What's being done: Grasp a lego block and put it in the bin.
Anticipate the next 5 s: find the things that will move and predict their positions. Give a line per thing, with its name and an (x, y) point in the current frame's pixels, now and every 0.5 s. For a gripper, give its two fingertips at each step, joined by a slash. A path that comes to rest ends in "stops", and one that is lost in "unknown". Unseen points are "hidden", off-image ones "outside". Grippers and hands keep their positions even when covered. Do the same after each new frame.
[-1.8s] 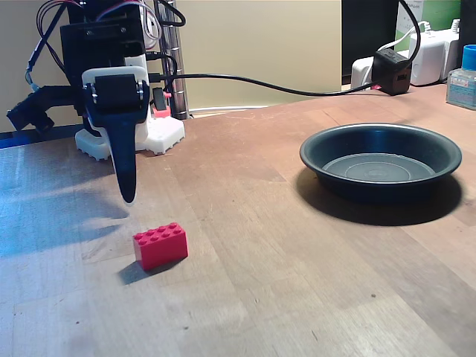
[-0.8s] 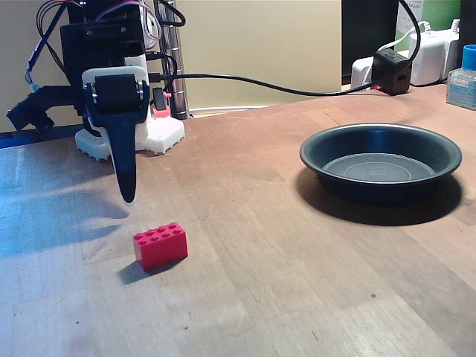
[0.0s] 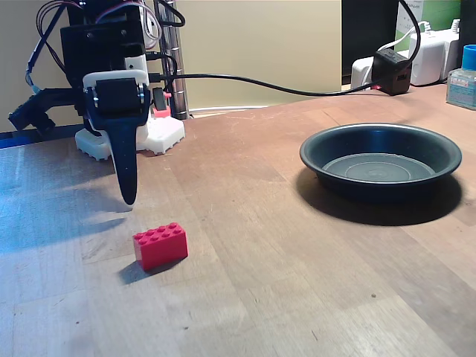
red lego block: (161, 246) (161, 246) (161, 246) (161, 246) (161, 246) (161, 246) (161, 246) (161, 246) (161, 246) (161, 246) (156, 238)
robot gripper: (129, 203)/(130, 205) (128, 173)/(126, 174) (125, 161)/(124, 164) (127, 176)/(123, 174) (129, 191)/(122, 184) (149, 203)/(132, 190) (175, 214)/(148, 195) (176, 232)/(150, 212) (178, 251)/(152, 229) (169, 262)/(144, 235) (163, 254)/(143, 230)

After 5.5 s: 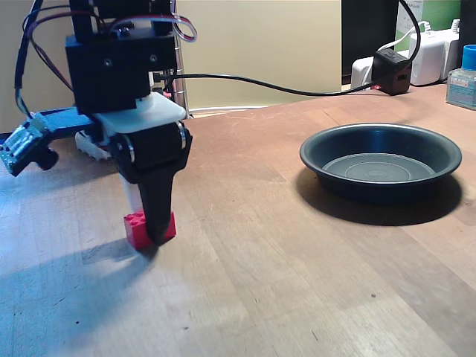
red lego block: (150, 228) (196, 189) (242, 151) (289, 112) (351, 122) (368, 154) (370, 163) stops
robot gripper: (158, 242)/(143, 223) (202, 203)/(190, 187) (247, 163)/(237, 151) (292, 124)/(284, 115) (353, 134)/(346, 125) (373, 143)/(366, 132) (358, 148)/(348, 132) (354, 105)/(344, 94) (237, 92)/(213, 90) (142, 138)/(138, 138) (110, 193)/(109, 189)

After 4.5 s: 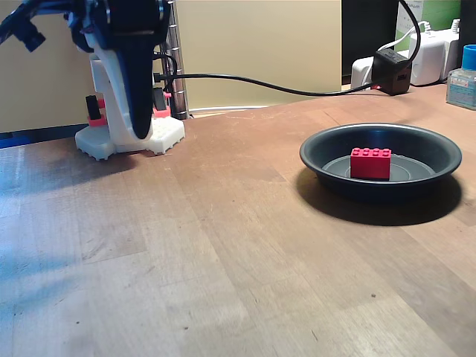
robot gripper: (142, 138)/(138, 138) (110, 193)/(109, 189) (114, 212)/(113, 215) (111, 211)/(112, 215) stops

